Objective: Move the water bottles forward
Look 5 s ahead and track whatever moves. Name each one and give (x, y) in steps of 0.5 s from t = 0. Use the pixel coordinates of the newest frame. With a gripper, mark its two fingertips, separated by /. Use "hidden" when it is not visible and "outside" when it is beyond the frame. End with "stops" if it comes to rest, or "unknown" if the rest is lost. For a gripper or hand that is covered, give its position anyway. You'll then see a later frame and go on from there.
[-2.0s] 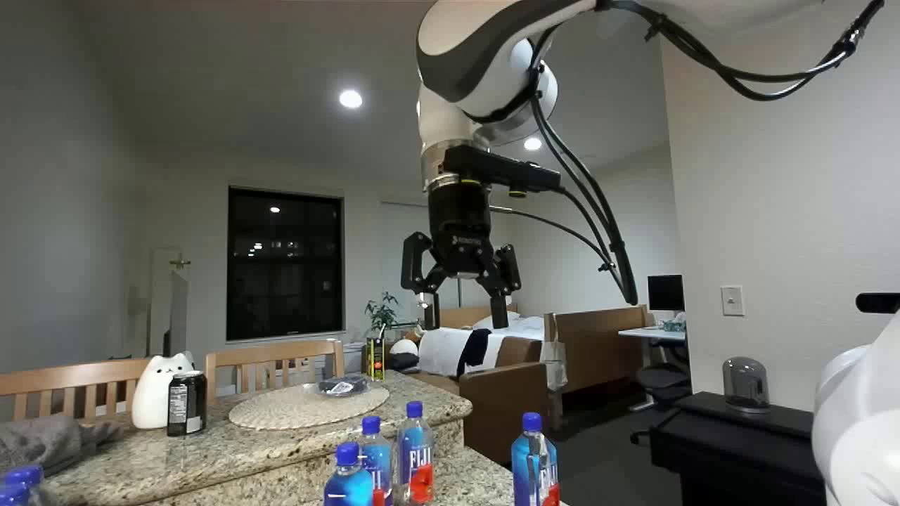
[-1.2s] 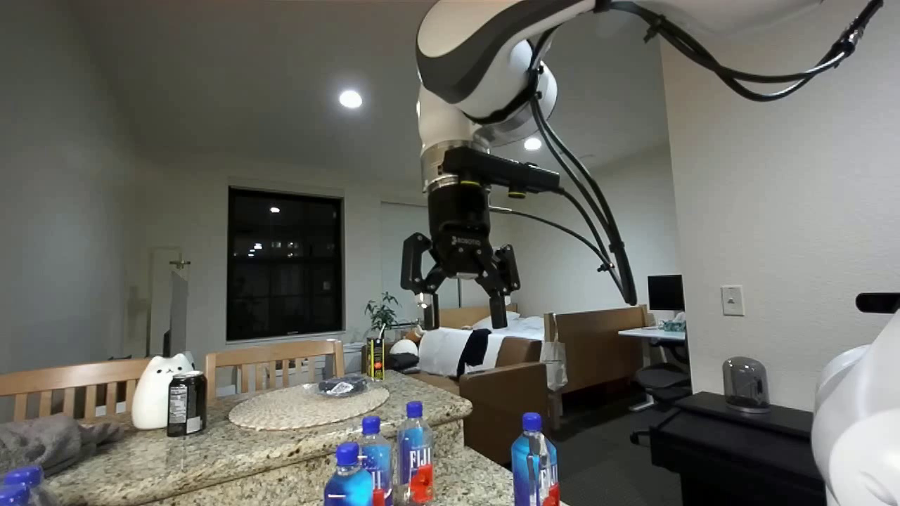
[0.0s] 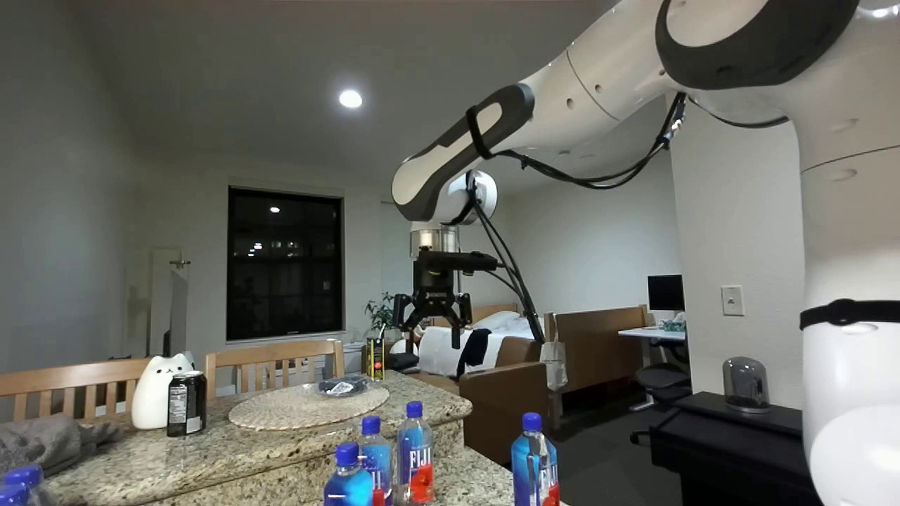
Fiji water bottle: (415, 457) (415, 457) (415, 457) (415, 457) (418, 455) (428, 453) (443, 443) (460, 456) (476, 465) (483, 468) (486, 469)
gripper: (455, 349)/(412, 353) (453, 357)/(410, 362) (443, 397)/(400, 404) (430, 418)/(391, 427) (422, 419)/(403, 424) (432, 415)/(416, 420) (446, 402)/(429, 408) (464, 417)/(446, 423) (480, 436)/(463, 444) (483, 439)/(468, 447) (486, 440)/(470, 448)

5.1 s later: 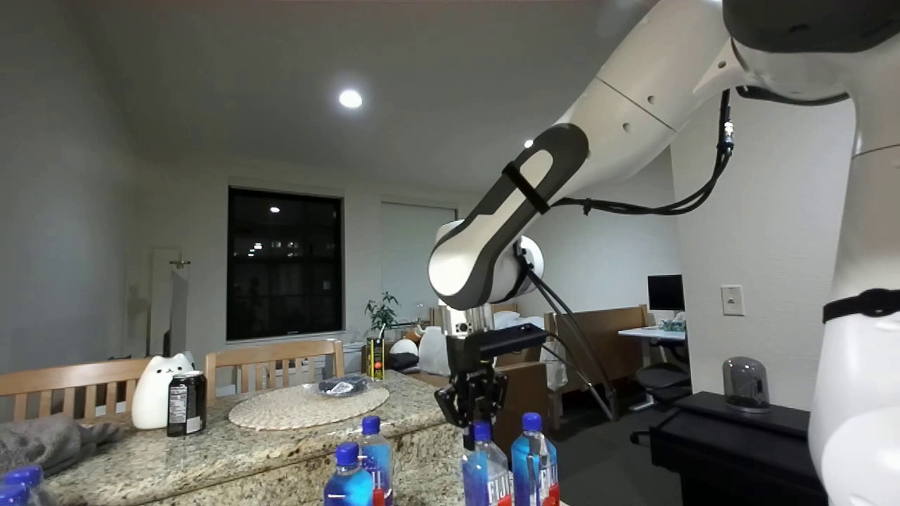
Fiji water bottle: (487, 469) (495, 471) (502, 468) stops
gripper: (487, 441)/(471, 448) (497, 443)/(481, 449) (504, 440)/(488, 447) (505, 440)/(488, 447) (519, 442)/(486, 456) (511, 430)/(471, 447) (471, 397)/(431, 411) (424, 404)/(375, 410) (389, 413)/(339, 409) (388, 424)/(342, 420) (394, 443)/(353, 442)

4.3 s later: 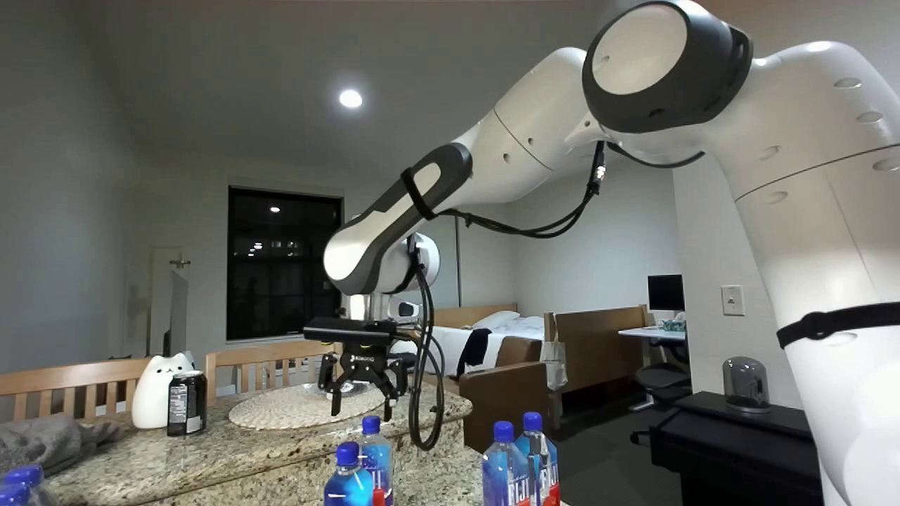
Fiji water bottle: (373, 465) (372, 465) (372, 465) (371, 465) (371, 464) (371, 464) (371, 464) (373, 465) (380, 464) (400, 444) (421, 446)
gripper: (386, 420)/(339, 415) (396, 435)/(349, 433) (383, 449)/(356, 449) (364, 443)/(362, 442) (374, 443)/(358, 443) (390, 425)/(352, 424) (390, 425)/(355, 423) (379, 430)/(362, 430) (386, 429)/(368, 431) (407, 388)/(389, 392) (435, 398)/(419, 403)

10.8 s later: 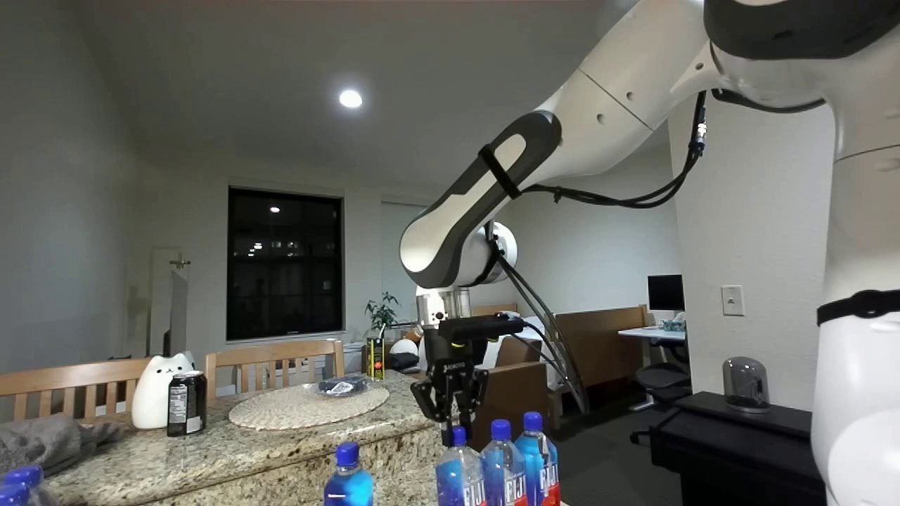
gripper: (466, 440)/(450, 446) (466, 440)/(450, 446) (472, 440)/(448, 449) (478, 429)/(435, 445) (449, 414)/(403, 430) (408, 414)/(355, 426) (407, 416)/(352, 429) (396, 411)/(336, 423) (383, 419)/(315, 432) (388, 434)/(323, 441) (380, 446)/(317, 447)

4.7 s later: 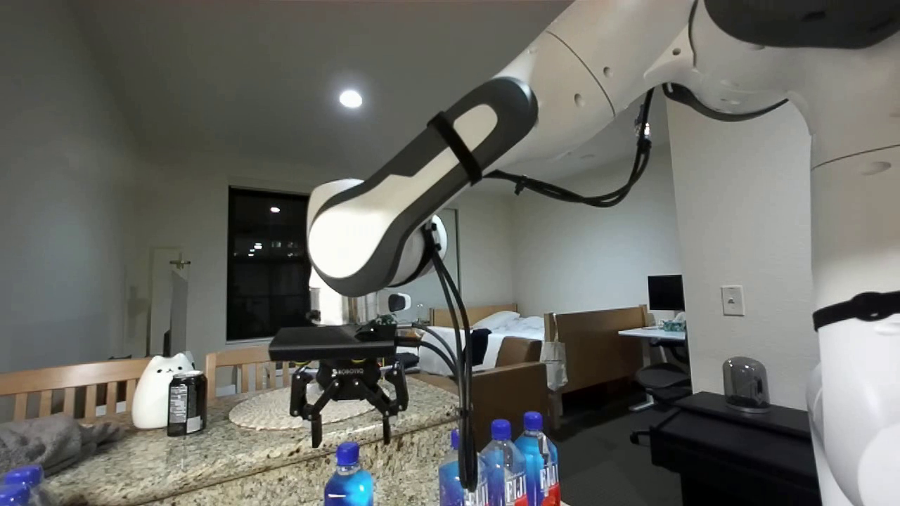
Fiji water bottle: (349, 481) (349, 481) (347, 481) (346, 480) (367, 472) (371, 473) (374, 474) (381, 475) (390, 478) (402, 479) (413, 478)
gripper: (384, 440)/(321, 443) (374, 453)/(318, 455) (360, 463)/(334, 465) (355, 464)/(332, 467) (374, 443)/(350, 451) (376, 416)/(354, 425) (376, 434)/(354, 444) (388, 447)/(366, 455) (400, 457)/(378, 464) (406, 459)/(384, 466) (423, 454)/(402, 461)

